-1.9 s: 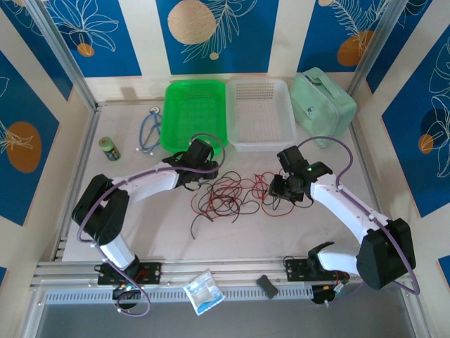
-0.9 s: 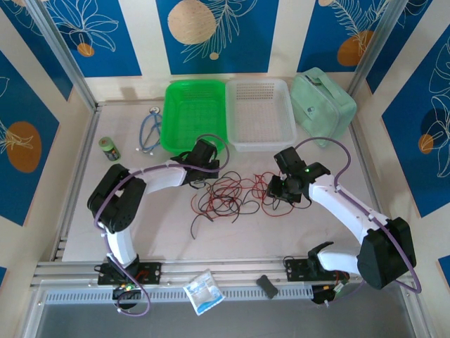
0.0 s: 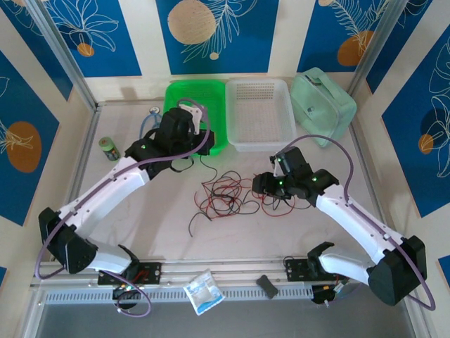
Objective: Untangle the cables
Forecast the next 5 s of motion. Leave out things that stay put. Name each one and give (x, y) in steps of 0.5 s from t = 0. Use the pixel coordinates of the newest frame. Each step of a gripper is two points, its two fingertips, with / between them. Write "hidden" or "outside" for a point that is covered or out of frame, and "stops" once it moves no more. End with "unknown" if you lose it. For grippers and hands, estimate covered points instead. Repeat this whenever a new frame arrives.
black cable: (214, 177) (214, 168) (214, 159) (213, 151) (197, 149) (173, 151) (148, 153) (160, 136) (172, 119) (184, 103) (192, 118)
robot's left gripper: (213, 137)/(213, 137) (218, 124)/(218, 124) (216, 112)/(216, 112) (214, 107)/(214, 107) (205, 102)/(205, 102) (148, 98)/(148, 98) (146, 104)/(146, 104) (170, 78)/(170, 78) (180, 43)/(180, 43) (176, 57)/(176, 57) (189, 120)/(197, 120)
robot's right gripper: (255, 187)/(266, 189) (235, 193)/(243, 196) (213, 189)/(225, 184) (213, 188)/(223, 177) (220, 171)/(220, 171) (249, 170)/(249, 170) (234, 184)/(246, 175) (240, 183)/(254, 176) (260, 195)/(277, 191) (262, 201)/(280, 199) (264, 203)/(281, 205)

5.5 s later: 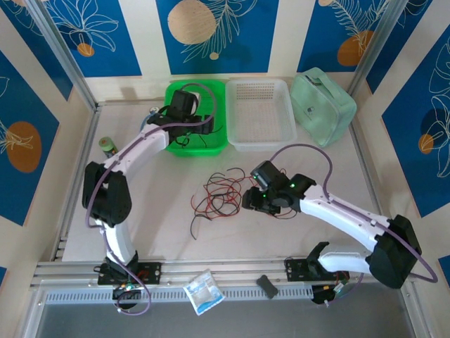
black cable: (210, 207) (210, 207) (210, 207) (210, 207) (210, 207) (210, 207) (210, 204) (212, 191) (214, 185) (216, 180) (219, 174)
robot's left gripper: (183, 120)/(207, 122) (162, 143)/(187, 142) (147, 170)/(172, 165) (136, 176)/(161, 170) (134, 177)/(160, 171) (135, 176)/(160, 171) (136, 176)/(161, 170) (149, 171)/(167, 168) (178, 181)/(191, 182) (196, 180)/(210, 183) (205, 172)/(211, 174)
robot's right gripper: (247, 204)/(259, 206) (223, 205)/(234, 204) (202, 213)/(212, 207) (195, 245)/(206, 235) (193, 241)/(202, 233) (198, 236)/(200, 234) (196, 231)/(197, 231) (206, 193)/(206, 193) (219, 174)/(219, 174) (223, 171)/(223, 171) (229, 166)/(229, 166)

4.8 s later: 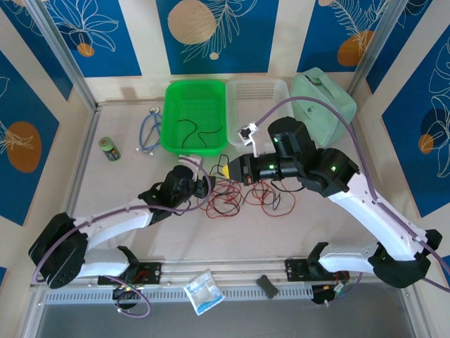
black cable: (217, 177) (222, 169) (228, 160) (229, 145) (222, 120) (214, 95) (208, 102) (192, 113) (191, 127) (193, 136) (193, 137)
robot's left gripper: (198, 173)/(212, 177) (207, 174)/(207, 174) (199, 175)/(207, 177) (193, 182)/(204, 184) (188, 186)/(201, 188) (177, 178)/(201, 183) (169, 182)/(193, 188) (169, 185)/(192, 190) (166, 189)/(188, 192) (170, 197)/(190, 199) (181, 209)/(196, 210)
robot's right gripper: (225, 170)/(225, 170) (244, 155)/(244, 155) (274, 137)/(274, 137) (269, 103)/(269, 103) (271, 67)/(271, 67) (245, 48)/(245, 48) (206, 57)/(206, 57) (191, 71)/(191, 71) (192, 116)/(197, 117) (194, 125)/(204, 127) (205, 122)/(215, 123)

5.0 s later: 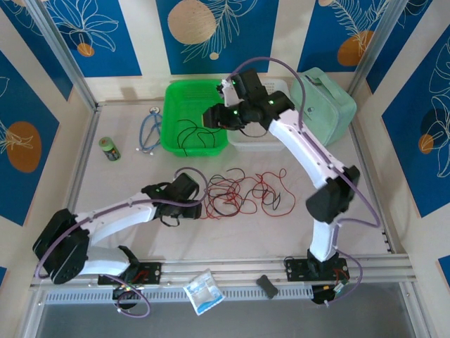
red cable: (212, 199) (212, 199) (212, 199) (214, 192) (212, 181) (212, 169) (213, 155) (217, 144) (230, 131) (253, 111) (259, 105)
robot's left gripper: (181, 209)/(196, 210) (187, 208)/(195, 208) (191, 206)/(191, 206) (191, 188)/(191, 188) (187, 161)/(187, 161) (191, 143)/(191, 143) (194, 122)/(194, 122) (199, 116)/(199, 117) (214, 98)/(214, 98) (235, 66)/(235, 66) (251, 66)/(251, 66)
robot's right gripper: (205, 123)/(215, 123) (226, 152)/(235, 152) (232, 164)/(240, 164) (235, 181)/(244, 182) (233, 185)/(241, 185) (223, 187)/(231, 189) (228, 186)/(236, 187) (235, 183)/(244, 183) (261, 188)/(270, 190) (268, 199)/(277, 201) (272, 204)/(280, 206)

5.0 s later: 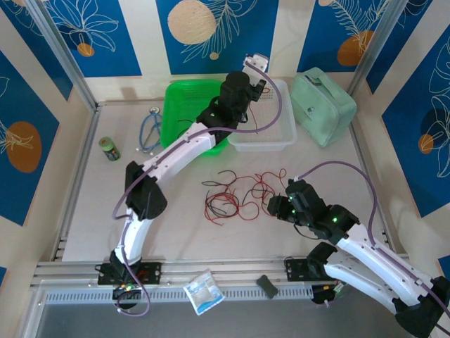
red cable: (259, 105) (260, 116) (266, 124) (271, 132) stops
black cable: (221, 205) (221, 205) (221, 205) (221, 205) (221, 205) (221, 205) (221, 205) (221, 205) (221, 204) (220, 199) (223, 194)
robot's left gripper: (251, 66)/(251, 66) (248, 92)/(248, 92) (247, 110)/(260, 117) (245, 97)/(267, 109) (201, 110)/(229, 120) (165, 144)/(195, 149) (158, 150)/(188, 153) (158, 150)/(188, 154) (159, 152)/(188, 156) (168, 169)/(194, 174) (187, 181)/(205, 187)
robot's right gripper: (272, 204)/(280, 206) (273, 207)/(281, 209) (274, 206)/(283, 209) (269, 207)/(278, 210) (229, 204)/(238, 205) (201, 194)/(210, 193) (203, 194)/(211, 193) (205, 193)/(211, 192) (206, 191)/(207, 191) (207, 168)/(208, 168) (223, 157)/(224, 157)

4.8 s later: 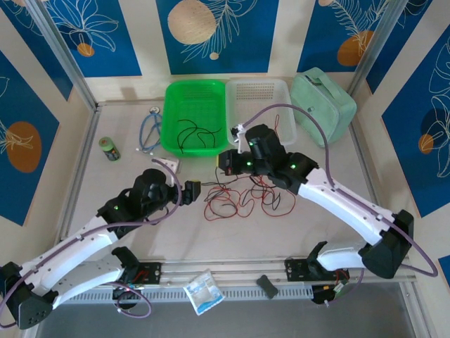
black cable: (221, 195) (226, 193) (229, 191) (229, 191) (230, 186) (233, 180) (229, 160) (221, 131) (213, 102) (207, 118) (199, 126)
robot's left gripper: (177, 176)/(198, 182) (202, 185)/(218, 194) (213, 192)/(227, 205) (219, 191)/(232, 203) (214, 198)/(219, 202) (210, 199)/(210, 199) (208, 202)/(208, 202) (191, 185)/(202, 189) (161, 186)/(188, 194) (167, 188)/(192, 198) (169, 186)/(193, 197)
robot's right gripper: (219, 160)/(219, 160) (225, 156)/(225, 156) (229, 154)/(229, 154) (232, 154)/(232, 154) (241, 147)/(241, 147) (251, 144)/(252, 144) (265, 119)/(265, 119) (247, 86)/(247, 86) (211, 45)/(211, 45) (198, 80)/(198, 80) (192, 112)/(198, 114)

